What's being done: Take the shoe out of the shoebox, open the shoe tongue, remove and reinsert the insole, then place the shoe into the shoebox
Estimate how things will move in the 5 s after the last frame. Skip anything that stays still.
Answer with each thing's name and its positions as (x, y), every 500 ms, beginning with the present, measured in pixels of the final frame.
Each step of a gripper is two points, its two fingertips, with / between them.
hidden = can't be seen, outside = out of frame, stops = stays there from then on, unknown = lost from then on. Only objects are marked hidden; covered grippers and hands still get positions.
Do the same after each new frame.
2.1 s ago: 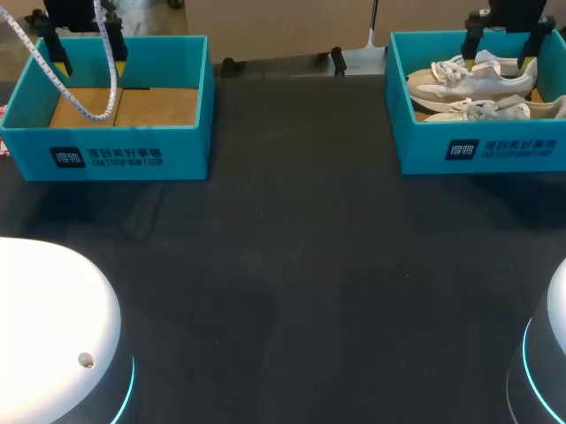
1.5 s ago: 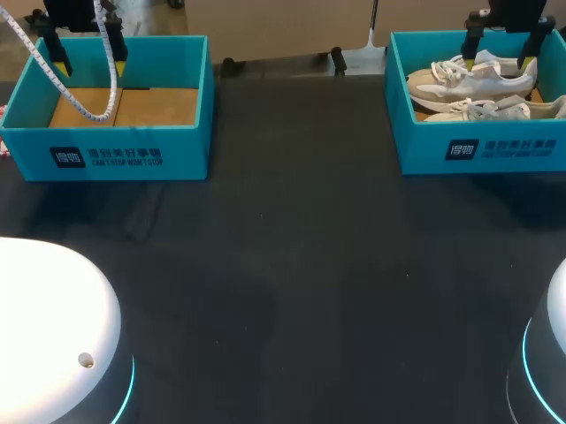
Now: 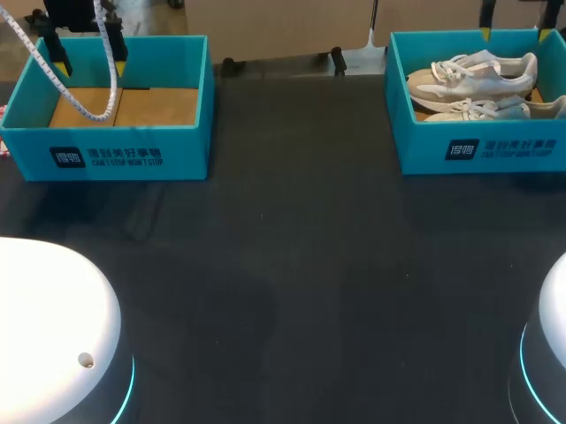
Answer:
robot's right gripper: (491, 41)/(537, 42) (501, 45)/(547, 46) (502, 45)/(548, 46) (521, 64)/outside (532, 81)/outside (535, 87)/outside (551, 100)/outside (554, 107)/outside (554, 116)/outside (557, 126)/outside (562, 127)/outside

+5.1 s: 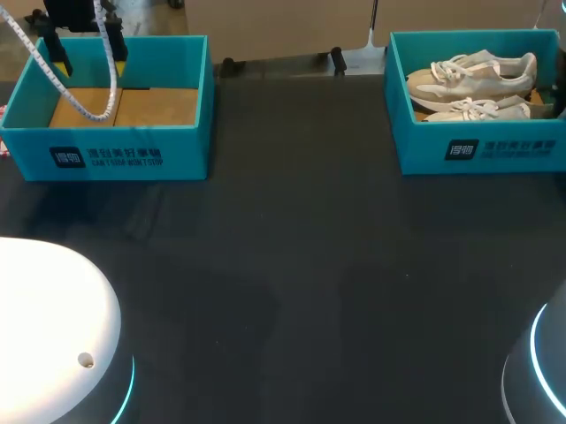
white sneaker: (501, 121) (506, 112) (513, 95) (521, 60) (519, 41) (519, 37) (509, 41) (452, 76) (395, 112) (345, 159) (316, 190)
robot's right gripper: (562, 126)/outside outside outside outside outside outside outside (541, 66)/(547, 66) (487, 104)/(493, 103) (434, 151)/(440, 150) (416, 179)/(422, 179)

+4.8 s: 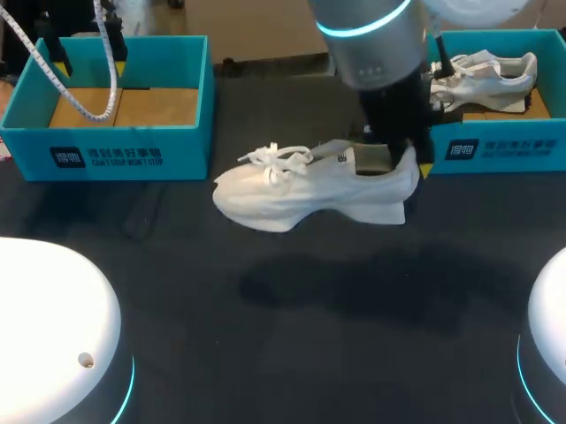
white sneaker: (316, 188) (313, 195) (300, 216) (287, 247) (282, 267) (280, 273) (279, 277) stops
robot's right gripper: (417, 176)/(423, 176) (417, 179)/(423, 179) (391, 205)/(397, 204) (378, 228)/(384, 228) (367, 254)/(372, 254) (358, 264)/(366, 264) (331, 253)/(375, 253) (316, 243)/(366, 226) (322, 253)/(359, 217) (329, 259)/(350, 213) (327, 262)/(337, 210)

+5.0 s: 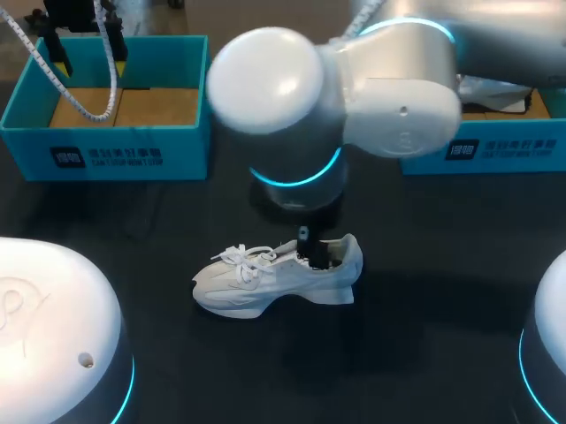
robot's right gripper: (327, 262)/(337, 210) (364, 259)/(357, 211) (386, 256)/(376, 210) (388, 255)/(379, 209) (399, 269)/(387, 224) (397, 277)/(388, 234) (399, 278)/(390, 235) (398, 278)/(390, 235) (374, 276)/(368, 236) (352, 286)/(347, 246) (335, 291)/(329, 251)

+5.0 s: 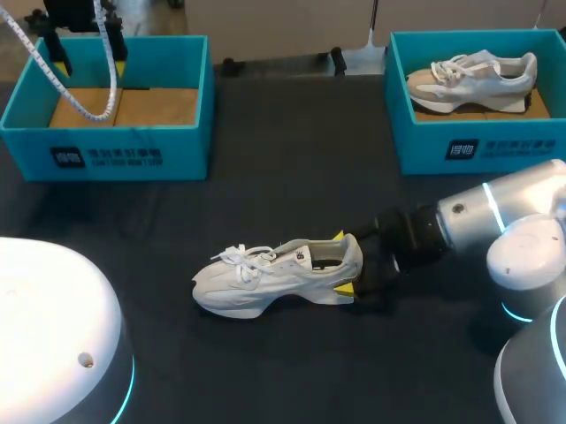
white sneaker: (279, 277) (279, 277) (279, 277) (288, 273) (294, 272) stops
robot's left gripper: (73, 74)/(119, 73) (73, 74)/(119, 73) (73, 74)/(119, 73) (73, 74)/(119, 73) (73, 74)/(119, 73) (72, 76)/(119, 75) (96, 98)/(145, 93) (124, 122)/(174, 112) (162, 153)/(214, 143) (196, 179)/(249, 172) (218, 205)/(273, 201)
robot's right gripper: (335, 291)/(329, 251) (325, 294)/(318, 256) (325, 293)/(319, 260) (334, 291)/(331, 257) (339, 293)/(337, 259) stops

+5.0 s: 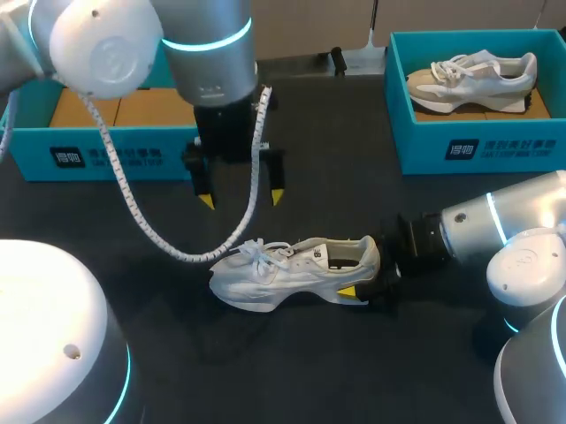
robot's left gripper: (218, 205)/(273, 201) (238, 228)/(291, 229) (257, 230)/(309, 232) (254, 235)/(306, 236) (267, 244)/(319, 246) (281, 242)/(331, 244) (288, 244)/(337, 248) (289, 250)/(336, 256) (282, 248)/(329, 255) (281, 255)/(327, 262) (270, 251)/(316, 259)

